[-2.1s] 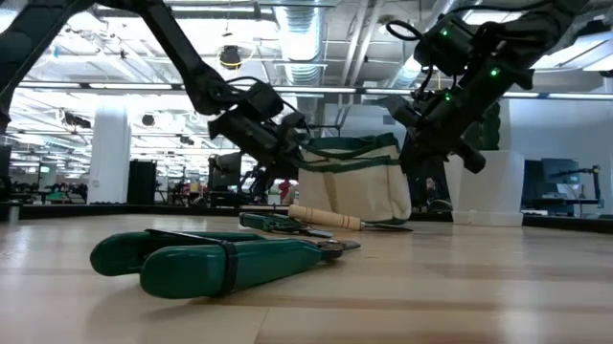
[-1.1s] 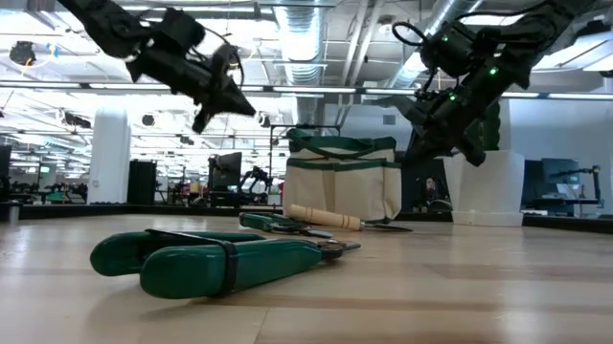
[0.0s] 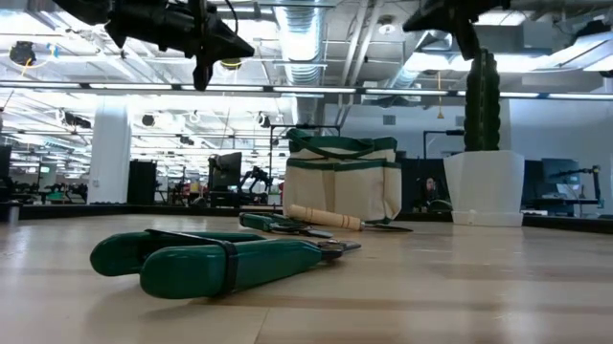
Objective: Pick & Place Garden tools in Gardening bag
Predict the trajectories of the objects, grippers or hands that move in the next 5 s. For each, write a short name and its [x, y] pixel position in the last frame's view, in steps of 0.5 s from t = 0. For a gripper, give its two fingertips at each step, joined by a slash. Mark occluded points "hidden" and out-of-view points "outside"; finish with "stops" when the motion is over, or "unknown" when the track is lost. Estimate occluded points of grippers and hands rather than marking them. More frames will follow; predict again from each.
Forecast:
robot's left gripper: [254, 51]/[254, 51] [258, 32]/[258, 32] [259, 15]/[259, 15] [256, 3]/[256, 2] outside [238, 3]/[238, 3] [236, 9]/[236, 9] [232, 22]/[232, 21] [249, 103]/[249, 103] [243, 155]/[243, 155] [258, 168]/[258, 168]
robot's right gripper: [403, 28]/[403, 28] [383, 3]/[383, 3] outside [413, 8]/[413, 8] [409, 15]/[409, 15] [404, 7]/[404, 7] [370, 32]/[370, 32] [323, 46]/[323, 46] [349, 40]/[349, 40] [392, 33]/[392, 33] [414, 11]/[414, 11]

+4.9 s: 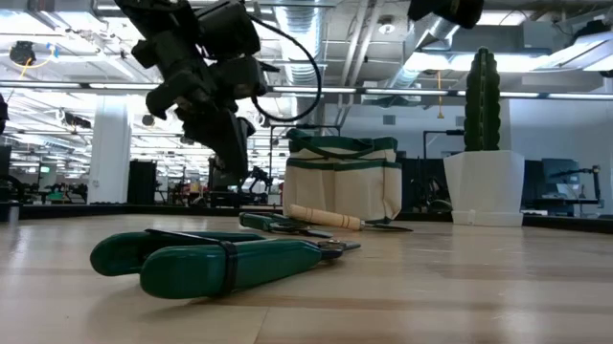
green-handled pruning shears: [283, 226] [283, 226] [283, 226] [283, 226] [283, 226] [287, 225] [291, 225] [293, 225] [292, 224] [286, 223] [263, 214]
wooden-handled trowel: [349, 221] [349, 221] [349, 221] [349, 221] [349, 221] [353, 221] stops
robot's left gripper: [248, 175]/[248, 175] [267, 184]/[267, 184] [262, 193]/[262, 193] [275, 186]/[273, 186] [277, 186]/[272, 187] [248, 212]/[242, 214] [264, 206]/[259, 208] [278, 196]/[273, 199] [274, 227]/[268, 230] [273, 229]/[272, 230] [262, 223]/[261, 223]
robot's right gripper: [410, 19]/[410, 19] [440, 1]/[440, 1] [459, 4]/[459, 4] stops

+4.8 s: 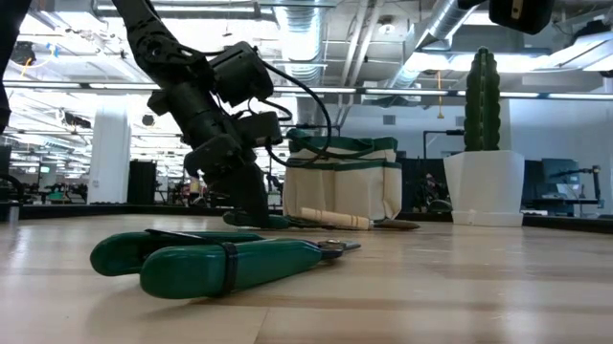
green-handled pruning shears: [278, 222] [241, 202] [244, 60] [257, 15] [291, 21] [301, 8] stops
robot's left gripper: [271, 224]/[270, 224] [235, 203]/[234, 203] [245, 62]/[244, 60] [261, 10]/[261, 8] [294, 25]/[295, 24] [305, 11]/[305, 10] stops
robot's right gripper: [460, 4]/[460, 4] [459, 3]/[459, 3] [461, 6]/[461, 6] [426, 16]/[426, 16] outside [348, 6]/[348, 6] outside/[347, 6] outside/[333, 6] outside/[311, 6] outside outside

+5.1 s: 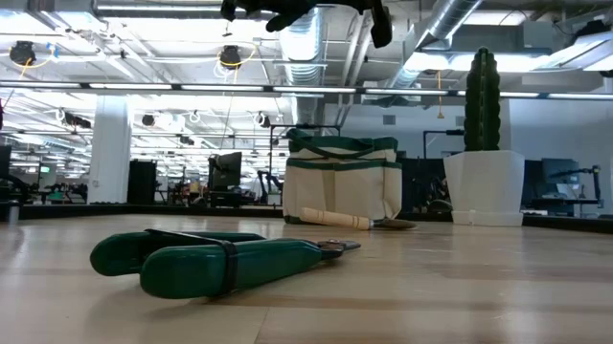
green-handled pruning shears: [301, 8] [301, 8] [319, 29] [341, 56] [364, 82] hidden hidden hidden hidden hidden hidden
robot's left gripper: [301, 10]/[306, 7] outside outside outside outside outside outside outside outside stops
robot's right gripper: outside outside [322, 3]/[323, 6] [347, 53]/[348, 54] [362, 69]/[363, 70] [353, 110]/[354, 111] [356, 145]/[357, 145] [355, 147]/[356, 148] [351, 139]/[357, 142] [339, 62]/[342, 66] outside

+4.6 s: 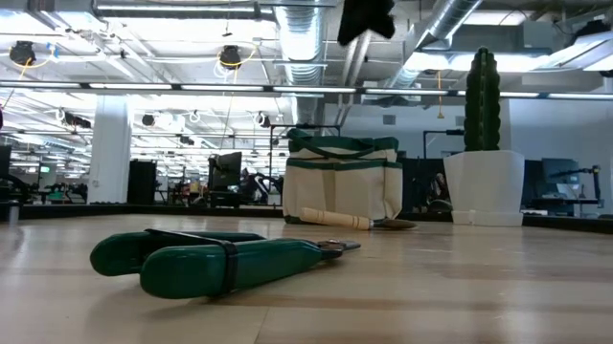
robot's left gripper: outside outside outside outside outside outside outside outside outside [283, 17]/[286, 1] [314, 63]/[319, 48]
robot's right gripper: [339, 45]/[341, 47] outside outside outside [392, 31]/[392, 31] [406, 96]/[406, 96] [409, 188]/[409, 188] [390, 179]/[390, 176] [394, 194]/[394, 185] [402, 203]/[401, 192] [426, 202]/[426, 195]

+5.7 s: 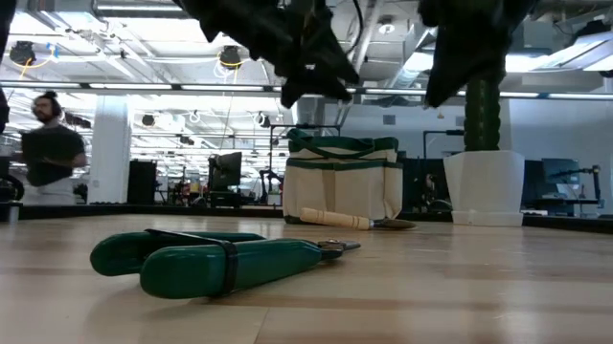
wooden-handled trowel: [358, 221] [358, 221] [358, 221] [358, 221] [357, 221] [359, 222] [365, 172] [352, 110] [326, 76] [299, 41] [297, 39]
robot's left gripper: [352, 94]/[359, 80] [329, 150]/[336, 144] [330, 186]/[338, 183] [326, 212]/[335, 215] [327, 223]/[336, 225] [333, 225]/[335, 225] [335, 203]/[337, 202] [320, 65]/[323, 62] [281, 41]/[284, 40] [275, 48]/[278, 48] [275, 48]/[278, 48]
robot's right gripper: [426, 103]/[428, 106] [429, 83]/[432, 87] [430, 83]/[433, 87] [433, 85]/[436, 89] [434, 86]/[437, 90] [434, 86]/[437, 90] [454, 90]/[456, 94] [475, 83]/[477, 89] [394, 38]/[399, 46] outside [355, 19]/[356, 29]

